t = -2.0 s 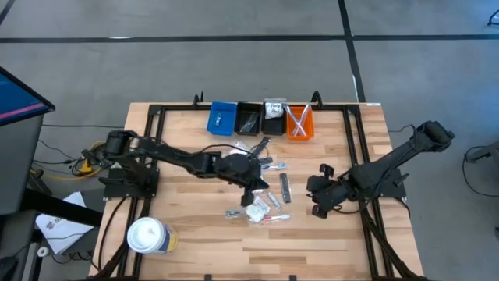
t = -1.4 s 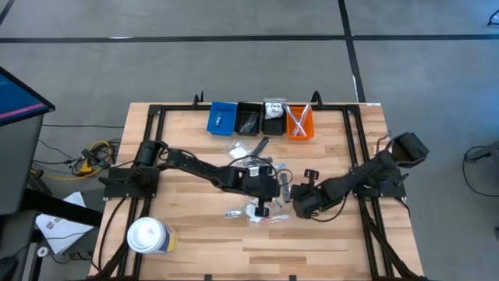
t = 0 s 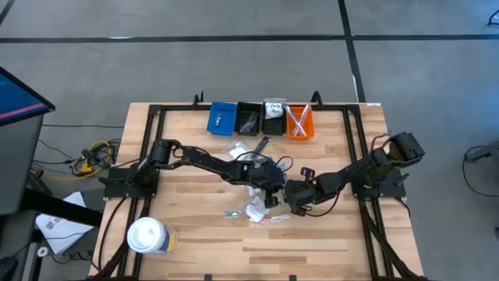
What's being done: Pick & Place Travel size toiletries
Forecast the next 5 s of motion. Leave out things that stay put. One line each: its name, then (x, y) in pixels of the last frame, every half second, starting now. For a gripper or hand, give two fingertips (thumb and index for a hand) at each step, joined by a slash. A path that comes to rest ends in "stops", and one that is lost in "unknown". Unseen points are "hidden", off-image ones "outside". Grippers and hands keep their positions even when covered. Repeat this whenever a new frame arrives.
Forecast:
black comb in wrapper: hidden (286, 187) (285, 187) (285, 187) (284, 186) (283, 185) (281, 170) (277, 136) (266, 117) (254, 119) (252, 121)
gloved hand: outside outside outside outside outside outside outside outside outside (274, 265)/(279, 252) (261, 259)/(263, 244)
robot's left gripper: (283, 188)/(283, 188) (284, 188)/(284, 188) (282, 188)/(282, 188) (282, 188)/(282, 188) (282, 188)/(282, 188) (284, 185)/(284, 185) (280, 189)/(280, 189) (272, 181)/(272, 181) (236, 157)/(236, 158) (208, 142)/(208, 142) (208, 135)/(208, 135)
robot's right gripper: (293, 192)/(293, 191) (290, 194)/(292, 187) (297, 187)/(300, 181) (288, 184)/(292, 178) (285, 187)/(290, 181) (280, 189)/(284, 185) (284, 188)/(284, 188) (285, 154)/(285, 154) (267, 110)/(267, 110) (256, 106)/(256, 106) (256, 109)/(256, 109)

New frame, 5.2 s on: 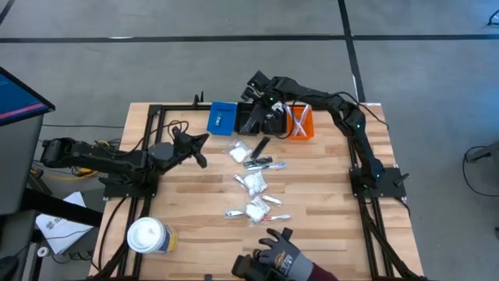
robot's left gripper: (209, 134)/(209, 134) (211, 134)/(211, 134) (211, 134)/(211, 134) (213, 135)/(213, 135) (219, 143)/(219, 143) (242, 165)/(242, 165) (236, 157)/(236, 157) (241, 156)/(242, 157) (223, 151)/(232, 155) (220, 150)/(230, 152) (226, 150)/(235, 152)
robot's right gripper: (254, 112)/(254, 111) (250, 115)/(249, 114) (249, 117)/(248, 115) (249, 116)/(248, 114) (258, 134)/(257, 134) (276, 175)/(276, 175) (281, 170)/(281, 170) (285, 173)/(285, 173) (286, 178)/(286, 178) stops

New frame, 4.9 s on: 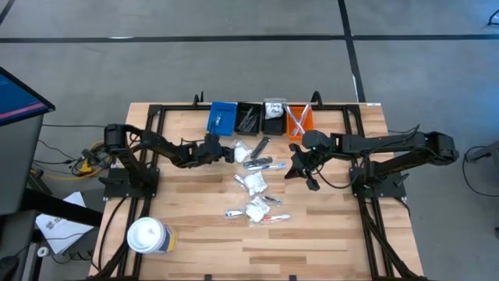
small toothpaste tube: (234, 213) (234, 213) (234, 213) (234, 213) hidden hidden hidden hidden (222, 113) hidden (226, 123)
robot's left gripper: (226, 149)/(235, 151) (228, 164)/(234, 168) (234, 193)/(236, 203) (244, 207)/(245, 218) (239, 208)/(239, 219) (239, 210)/(240, 218) (239, 205)/(239, 206) (230, 144)/(230, 144) (225, 114)/(225, 114) (228, 114)/(228, 114) (223, 112)/(227, 113)
robot's right gripper: (285, 178)/(285, 178) (287, 179)/(287, 179) (287, 180)/(287, 180) (290, 182)/(290, 182) (290, 182)/(290, 182) (292, 183)/(292, 183) (293, 184)/(293, 184) (295, 190)/(295, 190) (295, 198)/(295, 198) stops

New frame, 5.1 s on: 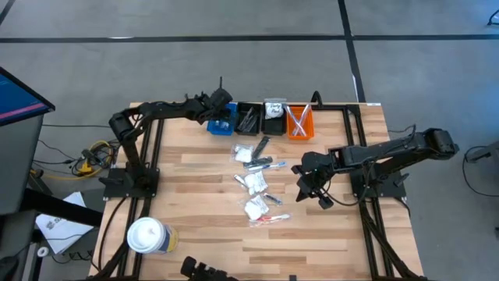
robot's left gripper: (221, 111)/(228, 113) (228, 105)/(236, 109) (248, 144)/(252, 151) (248, 176)/(248, 185) (245, 180)/(244, 189) (244, 179)/(244, 187) (238, 180)/(238, 188) (236, 182)/(235, 190) (240, 172)/(239, 180) (242, 177)/(239, 185) (242, 180)/(239, 187)
robot's right gripper: (297, 201)/(297, 201) (298, 206)/(298, 206) (303, 197)/(303, 197) (305, 194)/(305, 194) (305, 194)/(305, 194) (305, 195)/(305, 195) (305, 195)/(305, 195) (301, 182)/(301, 182) (292, 151)/(292, 151) (286, 157)/(286, 157) (286, 157)/(286, 157)

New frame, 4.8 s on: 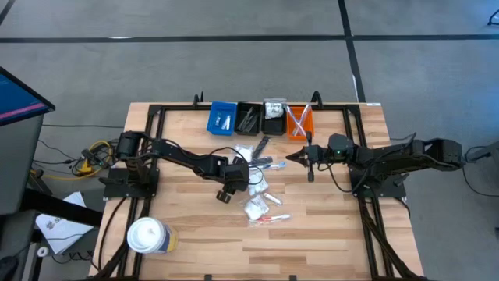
robot's left gripper: (242, 181)/(239, 188) (241, 181)/(239, 186) (243, 166)/(243, 167) (224, 113)/(225, 114) (227, 112)/(227, 113) (226, 113)/(226, 113) (224, 114)/(224, 114) (222, 115)/(222, 115) (221, 115)/(223, 116) (218, 106)/(225, 110) (241, 120)/(244, 123)

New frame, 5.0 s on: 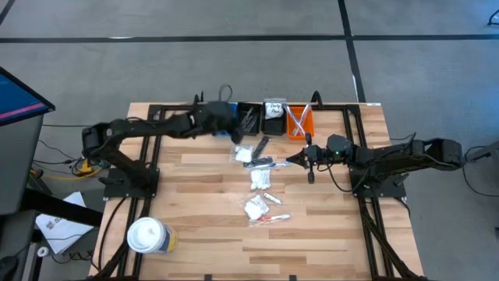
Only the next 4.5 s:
small toothpaste tube: (273, 198) (273, 198) (273, 199) (274, 200) (277, 208) (280, 214) (281, 215) (286, 222) stops
bag of cotton swabs: (260, 179) (260, 179) (262, 181) (265, 184) (271, 196) (273, 203) (273, 204) (276, 210) stops
bag of cotton swabs: (256, 208) (256, 208) (256, 208) (256, 208) (256, 217) (257, 221) stops
red and white toothbrush: (271, 219) (271, 219) (271, 219) (271, 219) (273, 224) (274, 228) (274, 229) (275, 235) stops
blue and white toothbrush: (273, 165) (273, 165) (273, 168) (274, 172) (274, 183) (274, 188) (274, 189) (274, 193) (272, 196) (271, 197)
black comb in wrapper: (260, 148) (260, 148) hidden hidden hidden (261, 180) stops
black comb in wrapper: (258, 162) (258, 162) (259, 164) (261, 167) hidden (257, 201) (257, 201) (257, 202) hidden hidden
robot's left gripper: (241, 120)/(244, 123) (258, 143)/(258, 143) (260, 147)/(260, 147) (260, 163)/(260, 163) (260, 185)/(260, 185) (262, 175)/(263, 175) (265, 184)/(265, 184) (273, 194)/(273, 194) (257, 194)/(257, 194) (252, 191)/(252, 191)
robot's right gripper: (286, 159)/(286, 159) (286, 159)/(286, 159) (286, 159)/(286, 159) (286, 159)/(286, 159) (287, 162)/(287, 162) (286, 160)/(286, 160) (285, 185)/(285, 185) (274, 181)/(274, 181) (270, 178)/(270, 178) (265, 171)/(265, 171)

